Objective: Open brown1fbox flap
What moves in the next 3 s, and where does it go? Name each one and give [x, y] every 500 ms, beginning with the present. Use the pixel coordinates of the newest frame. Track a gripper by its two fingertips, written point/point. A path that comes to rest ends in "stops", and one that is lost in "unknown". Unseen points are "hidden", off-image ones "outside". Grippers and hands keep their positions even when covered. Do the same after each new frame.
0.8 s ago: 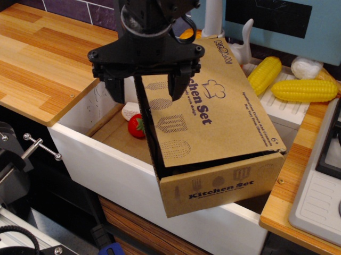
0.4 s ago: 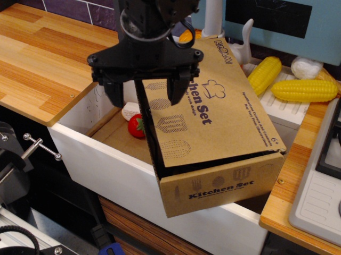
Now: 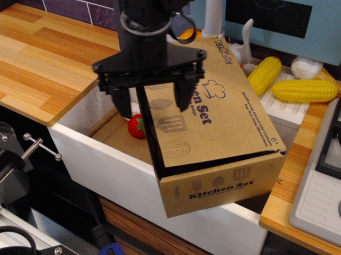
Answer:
brown cardboard box flap: [204, 104] [204, 104] [204, 104] [204, 104] [206, 104] [222, 97] [252, 88]
black robot gripper: [128, 118]/[182, 112] [140, 121]/[194, 110] [145, 126]/[196, 114] [149, 134]/[199, 119] [154, 135]/[204, 119] [177, 104]/[232, 88] [225, 73]/[283, 52]

